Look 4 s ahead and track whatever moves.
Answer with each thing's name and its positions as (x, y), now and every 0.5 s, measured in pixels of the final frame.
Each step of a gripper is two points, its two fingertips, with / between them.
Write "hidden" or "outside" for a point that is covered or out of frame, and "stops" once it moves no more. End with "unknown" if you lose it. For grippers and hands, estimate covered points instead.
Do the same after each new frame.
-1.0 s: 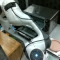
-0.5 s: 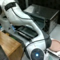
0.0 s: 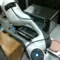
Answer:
gripper: outside outside outside outside/(48, 54) (43, 53)/(49, 45) (40, 45)/(46, 38) (36, 41)/(42, 35) (32, 36)/(38, 30) (31, 32)/(36, 27)

